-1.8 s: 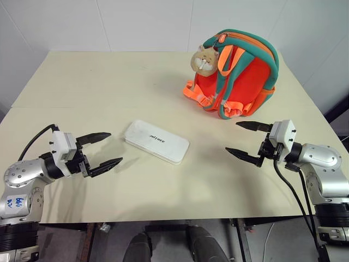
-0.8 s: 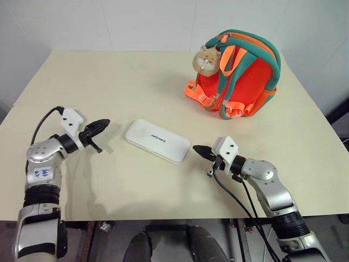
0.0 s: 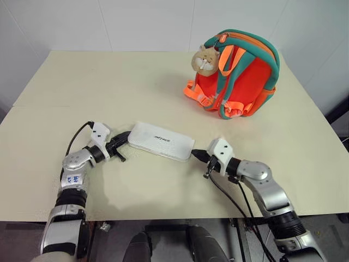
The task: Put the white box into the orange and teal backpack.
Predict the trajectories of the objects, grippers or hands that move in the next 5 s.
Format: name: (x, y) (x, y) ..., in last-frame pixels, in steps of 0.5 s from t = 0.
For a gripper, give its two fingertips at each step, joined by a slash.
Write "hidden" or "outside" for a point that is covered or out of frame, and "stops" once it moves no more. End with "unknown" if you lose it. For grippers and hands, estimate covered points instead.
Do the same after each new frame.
white box: (161, 142) (179, 152) (179, 154) (179, 155) (181, 156) (182, 158) (184, 159) (182, 159) (181, 158) stops
left gripper: (131, 131)/(132, 133) (146, 153)/(147, 154) (145, 153)/(146, 155) (135, 152)/(140, 160) (139, 147)/(147, 155) (150, 147)/(159, 152) (150, 151)/(159, 154) (140, 155)/(146, 157) (141, 162)/(146, 162) (148, 161)/(154, 159) (155, 160)/(162, 156)
right gripper: (192, 150)/(191, 152) (213, 148)/(212, 150) (213, 153)/(212, 155) (221, 147)/(215, 160) (222, 149)/(214, 166) (217, 155)/(209, 169) (216, 155)/(206, 170) (214, 155)/(204, 170) (214, 156)/(203, 171) (213, 157)/(203, 173) (213, 159)/(203, 175)

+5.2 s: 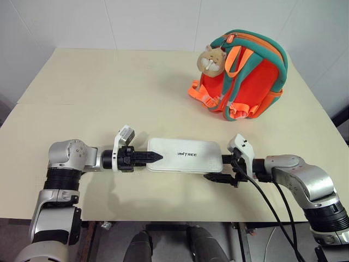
white box: (185, 156) (160, 143) (148, 148) (147, 150) (134, 146) (114, 138) (108, 135) (109, 98) (133, 91) (128, 98) (129, 101)
orange and teal backpack: (243, 75) (243, 75) (237, 73) (231, 72) (228, 73) (222, 87) (206, 114) (209, 125) (213, 123) stops
plush hamster zipper charm: (211, 62) (209, 62) (205, 61) (199, 59) (193, 63) (186, 82) (177, 110) (175, 125) (178, 122) stops
left gripper: (157, 160)/(163, 157) (138, 152)/(142, 149) (129, 158)/(132, 156) (128, 161)/(131, 159) (117, 159)/(120, 156) (99, 154)/(100, 150) (93, 153)/(94, 149) (90, 130)/(91, 126) (109, 114)/(116, 117) (108, 111)/(113, 122) (111, 107)/(113, 122)
right gripper: (213, 159)/(203, 175) (243, 117)/(228, 132) (240, 78)/(220, 89) (224, 78)/(210, 82) (210, 88)/(203, 87) (201, 110)/(197, 109) (203, 140)/(200, 138) (201, 154)/(198, 153) (203, 155)/(200, 154) (204, 155)/(201, 155) (207, 157)/(203, 157)

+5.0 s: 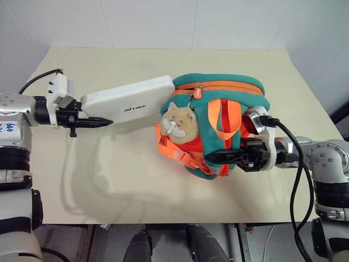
white box: (129, 101) (154, 99) hidden hidden hidden hidden hidden hidden hidden hidden hidden
orange and teal backpack: (214, 123) (218, 122) (220, 124) (219, 125) (216, 125) (216, 126) (215, 126) (213, 126) (209, 124) (205, 119) (208, 118)
plush hamster zipper charm: (179, 124) (177, 123) (171, 124) (168, 125) (169, 125) (171, 125) (171, 123) (164, 122) (152, 130) (141, 138) (143, 136)
left gripper: (111, 107)/(113, 122) (142, 101)/(141, 115) (191, 106)/(185, 121) (177, 97)/(172, 120) (153, 92)/(150, 121) (164, 107)/(158, 136) (165, 108)/(163, 128) (156, 110)/(158, 124) (146, 122)/(148, 132) (136, 132)/(137, 140) (134, 141)/(136, 166)
right gripper: (207, 157)/(203, 157) (208, 158)/(205, 158) (203, 160)/(200, 160) (200, 162)/(197, 162) (200, 162)/(197, 162) (199, 161)/(196, 161) (199, 161)/(195, 161) (197, 160)/(194, 160) (195, 156)/(191, 156) (193, 148)/(189, 147) (221, 131)/(211, 158)

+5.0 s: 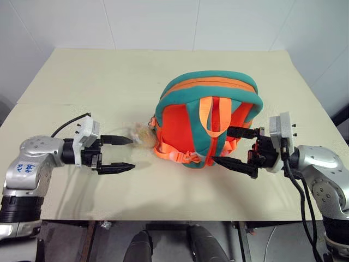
left gripper: (134, 141)/(136, 166) (117, 135)/(122, 160) (122, 141)/(124, 167) (108, 127)/(125, 138) (102, 124)/(123, 130) (104, 119)/(126, 125) (112, 117)/(132, 123) (114, 116)/(134, 122) (113, 117)/(133, 123) (110, 118)/(131, 125) (108, 120)/(130, 125)
right gripper: (221, 131)/(211, 158) (260, 139)/(252, 165) (254, 136)/(246, 162) (267, 125)/(246, 138) (260, 125)/(237, 135) (259, 122)/(235, 133) (261, 123)/(236, 133) (262, 123)/(238, 133) (262, 122)/(238, 132) (262, 120)/(237, 130) (261, 119)/(237, 129)

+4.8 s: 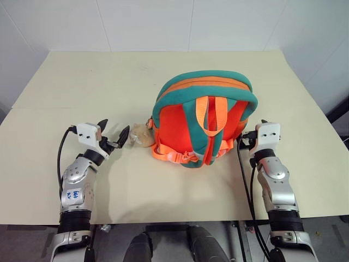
orange and teal backpack: (203, 117) (203, 117) (201, 117) (201, 117) (200, 117) (196, 116) (194, 116) (194, 116) (195, 116) (197, 116) (199, 117)
plush hamster zipper charm: (142, 135) (141, 136) (141, 137) (140, 137) (139, 137) (137, 138) (135, 138) (134, 139) (136, 138) (138, 137) (140, 136)
left gripper: (108, 119)/(129, 125) (109, 121)/(130, 126) (108, 122)/(130, 127) (104, 122)/(127, 127) (101, 124)/(124, 128) (99, 124)/(122, 128) (98, 128)/(121, 131) (96, 129)/(119, 131) (99, 127)/(122, 129) (104, 125)/(126, 128) (107, 123)/(129, 126)
right gripper: (262, 120)/(237, 129) (260, 119)/(236, 129) (258, 117)/(234, 128) (257, 117)/(233, 128) (255, 117)/(232, 127) (251, 116)/(228, 127) (250, 117)/(227, 129) (250, 118)/(226, 129) (252, 117)/(229, 128) (256, 118)/(232, 128) (260, 120)/(235, 128)

